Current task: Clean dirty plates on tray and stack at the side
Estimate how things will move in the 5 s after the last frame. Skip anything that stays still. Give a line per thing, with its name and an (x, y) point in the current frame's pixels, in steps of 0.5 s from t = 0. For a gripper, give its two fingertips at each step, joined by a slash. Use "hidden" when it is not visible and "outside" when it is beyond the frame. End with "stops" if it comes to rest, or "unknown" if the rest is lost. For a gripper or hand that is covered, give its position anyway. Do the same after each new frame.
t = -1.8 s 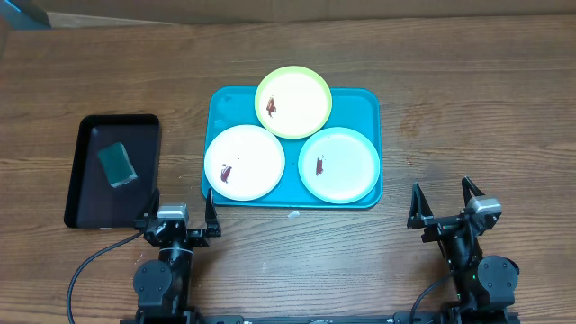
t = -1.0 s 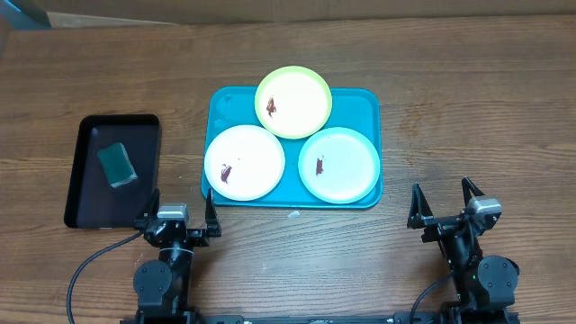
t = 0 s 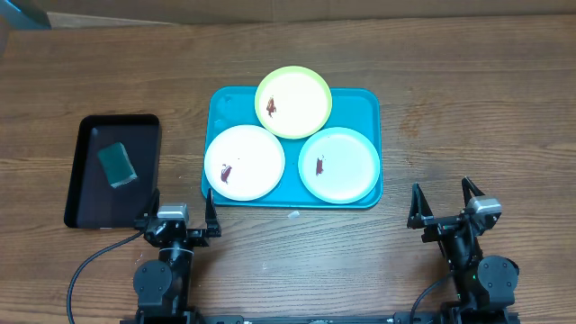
robot's left gripper: (161, 190)/(209, 190) (161, 190)/(209, 190) (173, 187)/(219, 190) (186, 176)/(232, 195) (119, 157)/(177, 147) (59, 191)/(95, 152) (93, 176)/(121, 144) (104, 179)/(132, 154) (119, 164)/(125, 159) (94, 177)/(127, 153) (102, 178)/(126, 161)

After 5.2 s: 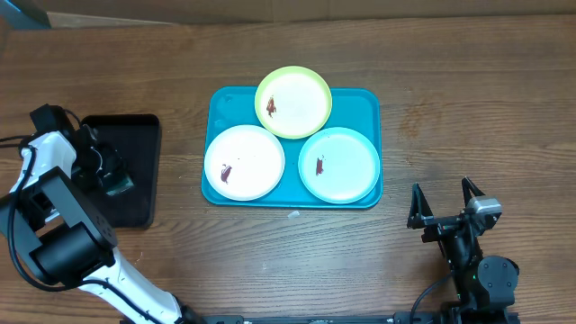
green sponge: (114, 176) (114, 178) (115, 179) (113, 178) (113, 178) (114, 178) (112, 174) (112, 163) (116, 151) (104, 135) (88, 119)
robot's left gripper: (106, 181)/(128, 166) (103, 185)/(129, 168) (115, 179)/(116, 178) (103, 185)/(127, 170) (97, 188)/(132, 166) (106, 182)/(123, 171) (115, 177)/(116, 176) (89, 131)/(90, 131) (120, 151)/(120, 151) (76, 101)/(76, 101) (103, 129)/(103, 129)

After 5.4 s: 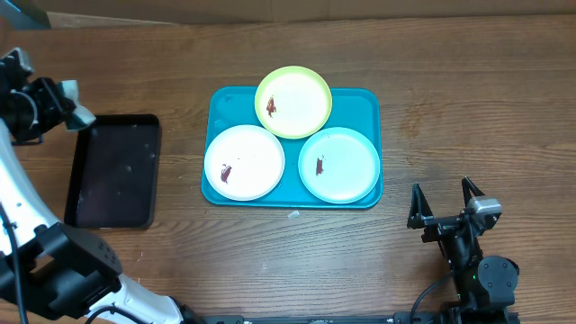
green sponge: (75, 105) (99, 129) (74, 115) (85, 125) (96, 134) (84, 117) (94, 124) (79, 114) (86, 123) (88, 127) (71, 113)
robot's left gripper: (72, 107)/(72, 107) (99, 129)/(99, 129) (76, 115)/(76, 115) (107, 139)/(107, 139) (80, 115)/(80, 114) (107, 140)/(107, 140) (75, 107)/(75, 107) (99, 129)/(99, 129) (81, 116)/(81, 116) (82, 114)/(82, 114) (91, 131)/(91, 131)

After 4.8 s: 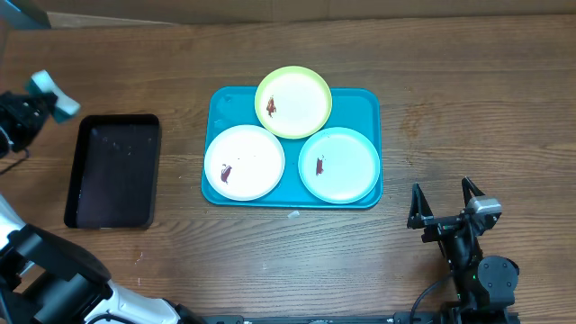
green sponge: (53, 96) (98, 139) (69, 112) (92, 122) (115, 150) (65, 104) (104, 156) (117, 166) (169, 141) (238, 130) (254, 158)
robot's left gripper: (59, 101)/(59, 101) (94, 134)/(94, 134) (73, 115)/(73, 115) (92, 121)/(92, 121) (116, 151)/(116, 151) (67, 107)/(67, 107) (101, 152)/(101, 152) (113, 158)/(113, 158) (100, 90)/(100, 90) (244, 132)/(244, 132) (255, 160)/(255, 160)

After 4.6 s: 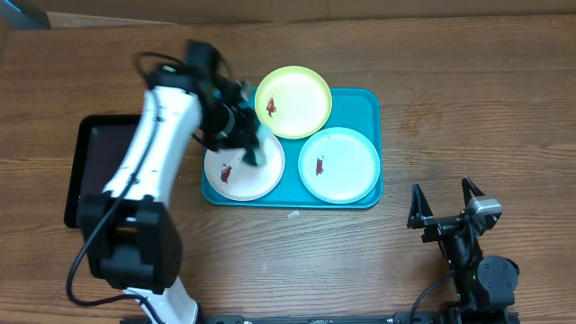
green sponge: (256, 145) (254, 161) (249, 161) (244, 161) (246, 161) (247, 161) (247, 161) (247, 161) (247, 161) (250, 162) (258, 165)
robot's left gripper: (256, 147)/(256, 147) (254, 161)/(254, 161) (246, 162)/(247, 162) (243, 161)/(244, 161) (249, 160)/(249, 160) (247, 159)/(247, 159) (247, 161)/(247, 161) (247, 161)/(247, 161) (248, 159)/(248, 159) (250, 157)/(250, 157) (259, 162)/(259, 162)
robot's right gripper: (415, 184)/(463, 178) (415, 184)/(463, 178) (398, 193)/(437, 178) (413, 181)/(463, 160) (368, 117)/(396, 115) (306, 140)/(324, 137) (278, 147)/(293, 143) (280, 150)/(294, 146) (279, 154)/(288, 151) (283, 153)/(283, 153) (284, 154)/(284, 154)

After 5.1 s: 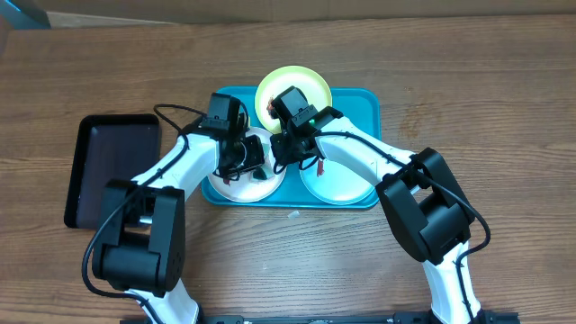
green sponge: (259, 166) (225, 175) (239, 143) (228, 158) (215, 162) (176, 145) (134, 148) (119, 152) (119, 153) (118, 153) (131, 145)
white plate: (247, 165) (245, 165) (245, 165) (245, 165) (246, 165) (259, 144) (262, 119) (263, 109) (294, 94) (324, 80) (409, 80)
robot's left gripper: (257, 163)/(257, 163) (216, 173)/(216, 173) (240, 140)/(241, 140) (247, 160)/(247, 160) (204, 168)/(204, 168) (176, 111)/(176, 111) (128, 143)/(128, 142) (108, 152)/(108, 152) (109, 151)/(109, 151) (112, 151)/(112, 151) (127, 141)/(128, 141)
robot's right gripper: (284, 154)/(284, 154) (284, 155)/(284, 155) (285, 155)/(285, 155) (285, 155)/(285, 155) (283, 157)/(283, 157) (292, 130)/(292, 130) (302, 105)/(302, 105) (250, 103)/(250, 103) (264, 95)/(264, 95) (348, 82)/(348, 82) (465, 87)/(465, 87)

